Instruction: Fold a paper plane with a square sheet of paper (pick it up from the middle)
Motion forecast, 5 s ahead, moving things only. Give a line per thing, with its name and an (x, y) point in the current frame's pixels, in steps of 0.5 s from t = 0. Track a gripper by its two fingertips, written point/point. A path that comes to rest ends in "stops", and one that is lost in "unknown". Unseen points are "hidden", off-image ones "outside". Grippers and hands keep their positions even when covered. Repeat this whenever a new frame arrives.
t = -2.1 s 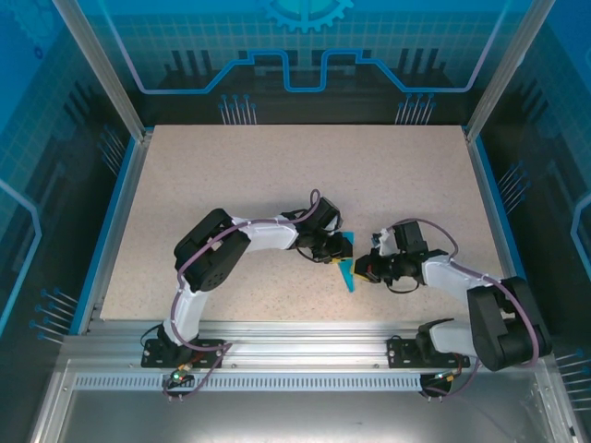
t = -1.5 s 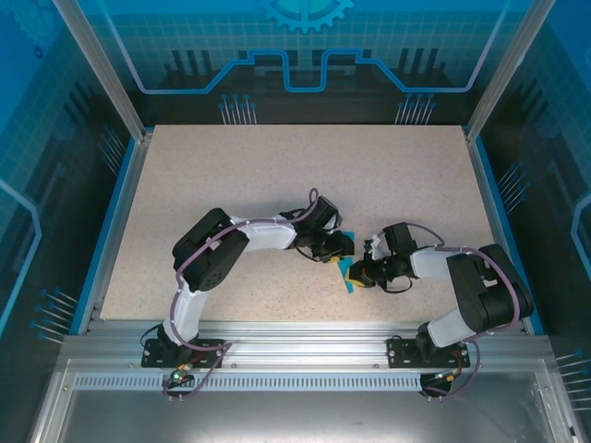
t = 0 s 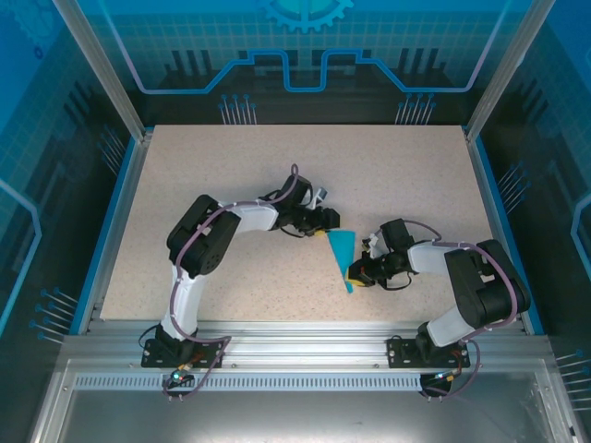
blue folded paper: (344, 255) (342, 254) (339, 253) (339, 253) (339, 253) (339, 253) (338, 252) (336, 254) stops
robot's left gripper: (328, 230)/(340, 227) (323, 219)/(333, 216) (338, 259)/(346, 256) (337, 263)/(347, 260) (331, 248)/(341, 244) (315, 225)/(326, 220) (318, 239)/(334, 235) (323, 261)/(338, 258) (322, 265)/(323, 265) stops
robot's right gripper: (346, 280)/(346, 280) (344, 278)/(344, 278) (343, 278)/(343, 278) (342, 278)/(342, 278) (343, 278)/(343, 278) (343, 277)/(343, 277) (354, 249)/(362, 251) (355, 261)/(365, 265) (341, 262)/(352, 265) (333, 265)/(344, 267) (332, 268)/(344, 268)

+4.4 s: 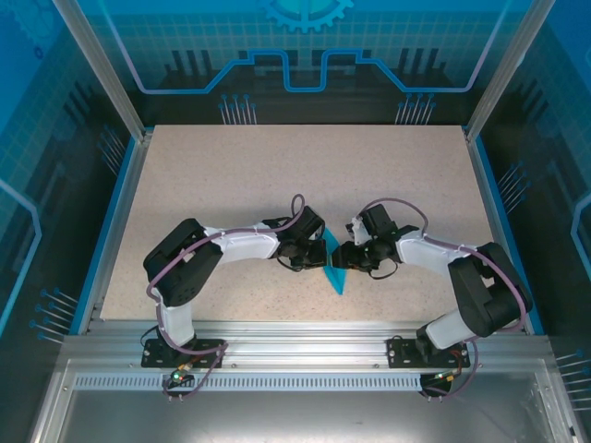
blue folded paper: (333, 259) (333, 258) (333, 258) (327, 249) (321, 239) (318, 241) (318, 241) (316, 238) stops
robot's left gripper: (322, 264)/(323, 264) (322, 264)/(323, 263) (321, 265)/(322, 265) (318, 264)/(322, 263) (282, 254)/(292, 251) (263, 255)/(275, 251) (263, 255)/(275, 251) (262, 256)/(274, 251) (260, 257)/(273, 252) (213, 243)/(240, 233) (166, 243)/(199, 228)
robot's right gripper: (333, 264)/(344, 266) (334, 266)/(346, 266) (330, 271)/(340, 270) (334, 270)/(335, 269) (327, 245)/(327, 244) (321, 251)/(325, 250) (319, 251)/(325, 250) (315, 250)/(326, 249) (313, 239)/(331, 236) (382, 206)/(420, 208) (395, 228)/(428, 228)

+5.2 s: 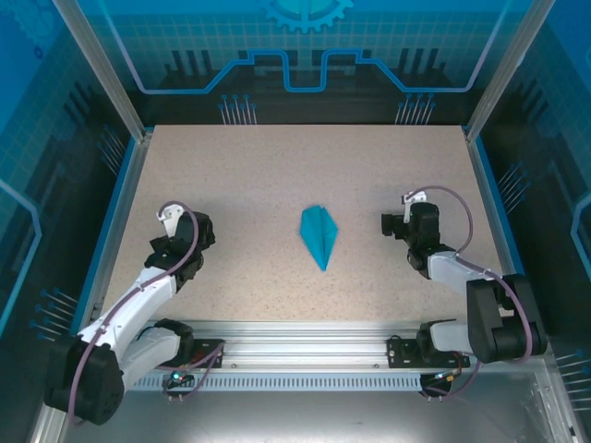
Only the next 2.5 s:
robot's left gripper: (164, 239)/(197, 226) (166, 234)/(198, 224) (183, 212)/(214, 208) (191, 211)/(222, 209) stops
robot's right gripper: (390, 215)/(422, 214) (379, 210)/(409, 205) (389, 205)/(421, 203) stops

